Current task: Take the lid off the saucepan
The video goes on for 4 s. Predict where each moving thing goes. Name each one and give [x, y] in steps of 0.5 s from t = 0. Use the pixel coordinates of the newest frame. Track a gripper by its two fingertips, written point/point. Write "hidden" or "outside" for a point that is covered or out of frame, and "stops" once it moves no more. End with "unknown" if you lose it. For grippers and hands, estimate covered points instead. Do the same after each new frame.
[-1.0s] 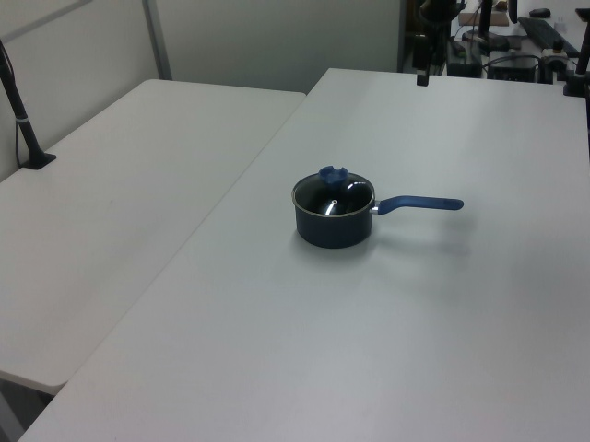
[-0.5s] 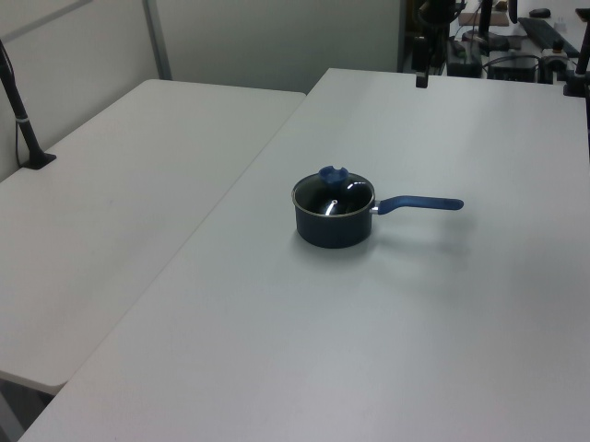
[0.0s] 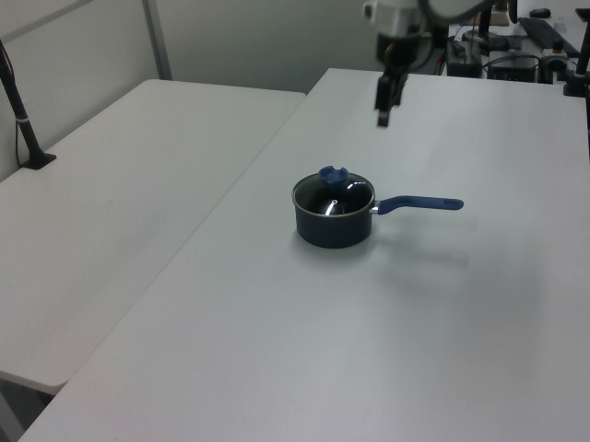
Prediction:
glass lid with blue knob: [334, 192] [334, 192] [334, 192] [334, 190] [355, 160] [386, 146] [383, 165] stops
robot gripper: [383, 125]/[395, 104] [340, 171]/[353, 149] [321, 192]/[337, 169] [326, 185]/[336, 171] [348, 153]/[357, 141] [380, 140]/[387, 128] [377, 159]/[386, 144] [385, 140]/[397, 119] [405, 107]/[419, 86]

